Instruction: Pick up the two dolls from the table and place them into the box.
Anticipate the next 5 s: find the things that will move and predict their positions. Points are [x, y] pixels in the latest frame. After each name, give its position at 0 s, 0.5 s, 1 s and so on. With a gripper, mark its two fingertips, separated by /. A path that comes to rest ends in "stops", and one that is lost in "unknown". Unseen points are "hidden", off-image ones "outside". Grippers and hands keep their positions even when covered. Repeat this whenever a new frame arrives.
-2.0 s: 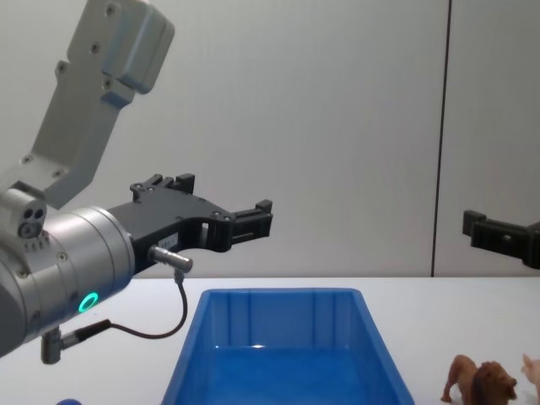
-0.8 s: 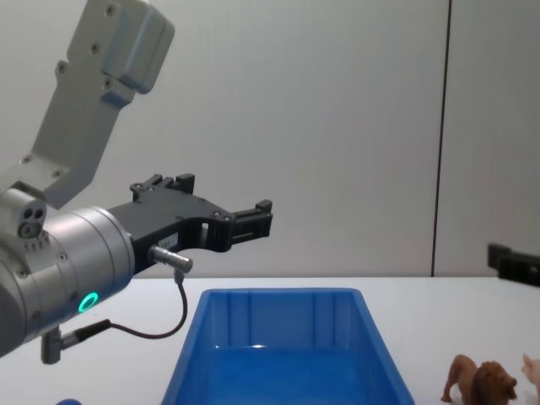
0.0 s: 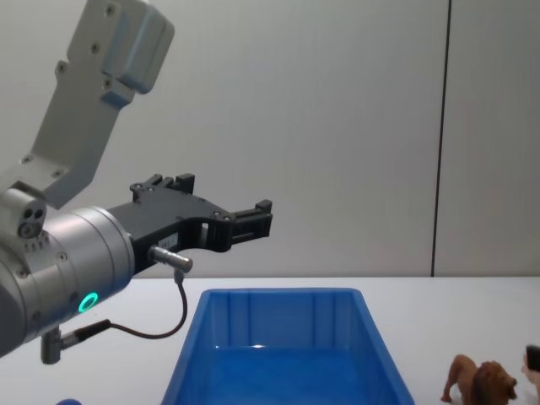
pink toy pig: [536, 378] [536, 378] [536, 373] [532, 352] [511, 266] [428, 233] [365, 273] [311, 327] [256, 381] [246, 392] [246, 392]
right gripper: [532, 357]/[538, 343] [535, 399]/[538, 380] outside outside [495, 272]/[519, 258] [420, 254]/[445, 243] [398, 259]/[431, 246] [394, 271]/[437, 254] [389, 283]/[443, 263] [422, 326]/[479, 304] [445, 371]/[499, 349]

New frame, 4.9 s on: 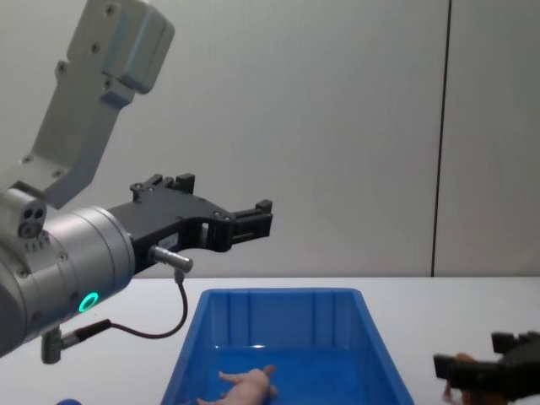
brown toy lion: [480, 384] [471, 383] [460, 337] [434, 269] [367, 290] [295, 372] [281, 391] stops
left gripper: [186, 181]/[265, 208] [186, 181]/[265, 208] [186, 181]/[265, 208] [186, 181]/[265, 208] [186, 181]/[265, 208] [186, 181]/[265, 208] [186, 181]/[265, 208] [144, 214]/[225, 241] [91, 256]/[175, 281] [42, 303]/[129, 328] [9, 374]/[96, 397]
right gripper: [442, 366]/[500, 343] [457, 392]/[495, 374] [455, 343]/[486, 326] [436, 272]/[463, 259] [366, 254]/[396, 242] [326, 272]/[372, 254] [380, 272]/[432, 252] [415, 268]/[468, 248] [439, 266]/[493, 245] [459, 263]/[513, 242] [462, 262]/[515, 242]

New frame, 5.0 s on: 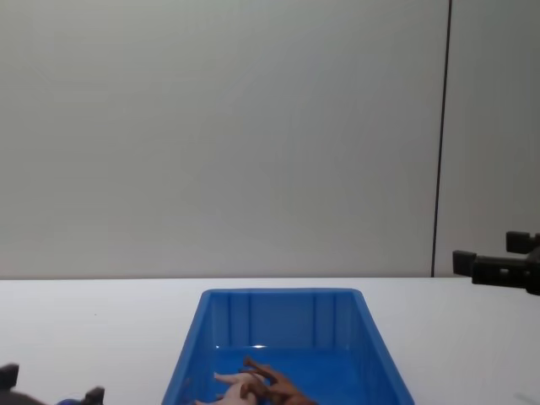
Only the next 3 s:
small blue toy: [69, 403] [68, 403] [78, 392] [130, 337] [183, 283] [257, 323] [321, 374]
left gripper: [9, 374]/[96, 397] outside outside outside [181, 262]/[219, 273] [220, 235]/[278, 252] [259, 209]/[337, 232]

